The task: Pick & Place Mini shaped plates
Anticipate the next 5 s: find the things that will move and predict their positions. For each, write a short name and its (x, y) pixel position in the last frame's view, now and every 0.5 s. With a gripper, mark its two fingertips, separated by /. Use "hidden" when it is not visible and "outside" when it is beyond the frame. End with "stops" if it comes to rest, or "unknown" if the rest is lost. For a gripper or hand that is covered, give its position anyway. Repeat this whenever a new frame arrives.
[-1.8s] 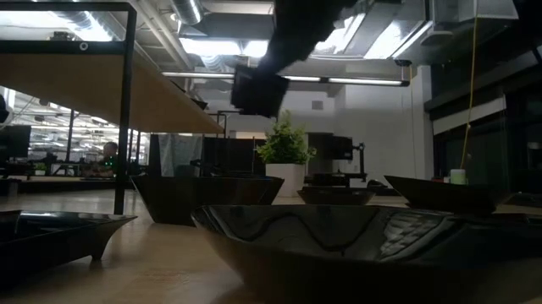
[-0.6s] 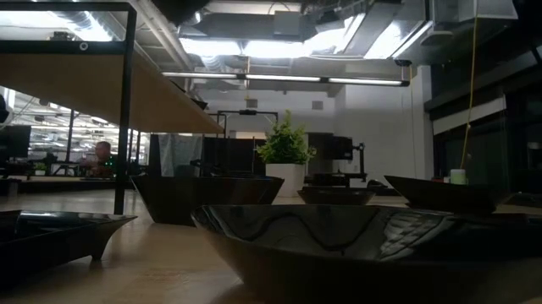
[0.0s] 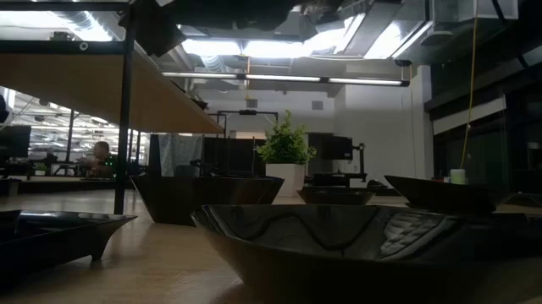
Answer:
black square mini plate: (154, 27) (133, 36) (136, 52) (139, 68) (139, 68) (139, 68) (128, 67) (112, 67) stops
robot's right gripper: (158, 14)/(158, 14) (139, 25)/(139, 25) (145, 37)/(145, 36) (163, 15)/(164, 16) (184, 73)/(184, 73) (175, 61)/(175, 61) (173, 65)/(173, 65) (159, 64)/(159, 64) (170, 65)/(170, 65) (241, 56)/(241, 56) (299, 95)/(299, 95)

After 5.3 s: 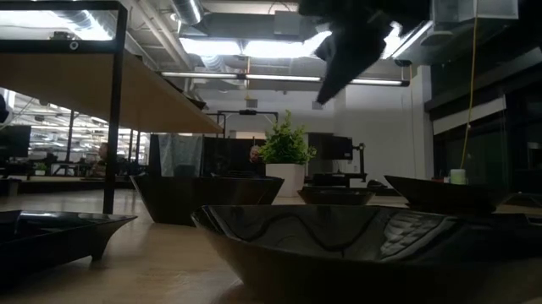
black angular mini dish: (191, 199) (191, 199) (191, 199) (191, 199) (192, 197) (197, 192) (203, 179) (207, 150) (215, 124) (242, 108) (269, 92)
robot's right gripper: (320, 102)/(320, 102) (318, 114)/(318, 114) (289, 73)/(286, 74) (257, 142)/(239, 131) (255, 180)/(244, 168) (260, 187)/(252, 179) (255, 181)/(254, 180) (240, 129)/(240, 129) (271, 98)/(271, 98) (303, 71)/(303, 71) (304, 65)/(304, 65)

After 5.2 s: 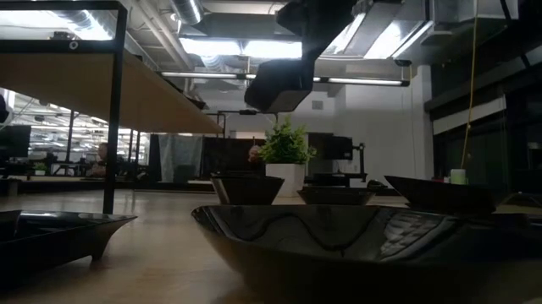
black angular mini dish: (279, 86) (262, 61) (244, 35) (225, 15) (198, 31) (184, 69) (186, 87) (184, 97) stops
robot's right gripper: (306, 64)/(306, 64) (289, 30)/(289, 30) (267, 26)/(267, 26) (242, 4)/(242, 4) (218, 24)/(218, 24) (202, 71)/(202, 71) (204, 86)/(204, 86) (203, 84)/(203, 83) (216, 61)/(215, 62) (233, 38)/(232, 39) (278, 59)/(277, 60)

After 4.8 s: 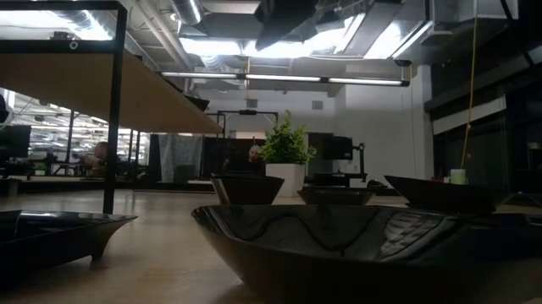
black rounded mini dish: (335, 198) (335, 198) (335, 198) (335, 198) (335, 198) (335, 198) (335, 198) (335, 198) (336, 187) (337, 161) (326, 121)
robot's right gripper: (258, 51)/(258, 51) (300, 65)/(299, 66) (302, 86)/(302, 88) (308, 70)/(307, 71) (309, 123)/(307, 130) (319, 179)/(319, 177) (319, 178)/(319, 176) (323, 202)/(323, 198) (323, 204)/(323, 203) (332, 163)/(332, 163) (323, 113)/(322, 113)

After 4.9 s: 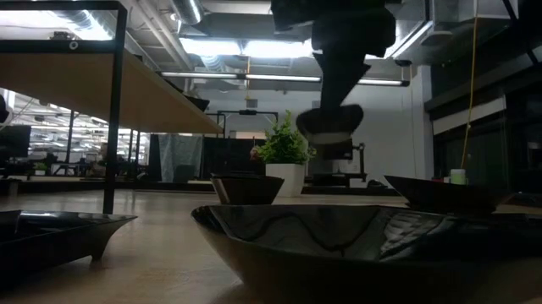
black rounded mini dish: (329, 124) (312, 110) (258, 80) (213, 56) (167, 31) (155, 45) (152, 69) (152, 80) (152, 80) hidden hidden
robot's right gripper: (324, 118)/(324, 118) (308, 104)/(308, 104) (256, 74)/(256, 74) (191, 34)/(191, 34) (164, 5)/(164, 5) (146, 49)/(146, 49) (154, 61)/(154, 61) (156, 65)/(156, 59) (162, 67)/(164, 60) (172, 51)/(173, 44) (227, 57)/(223, 51)

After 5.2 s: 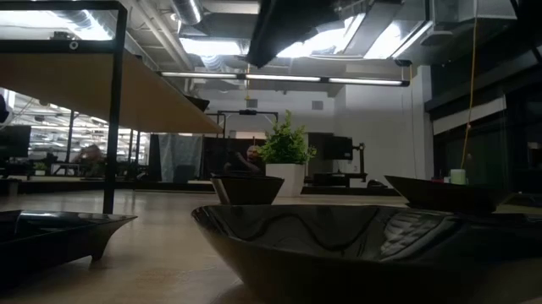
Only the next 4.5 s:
black square mini plate: hidden hidden hidden hidden hidden hidden (391, 215) (346, 156) (270, 68) (195, 18)
robot's right gripper: (257, 65)/(251, 61) (326, 22)/(302, 38) (387, 52)/(347, 68) (427, 138)/(380, 136) (439, 200)/(389, 185) (459, 253)/(410, 229) (410, 231)/(408, 229) (356, 152)/(355, 152) (278, 54)/(278, 54) (203, 22)/(203, 22)

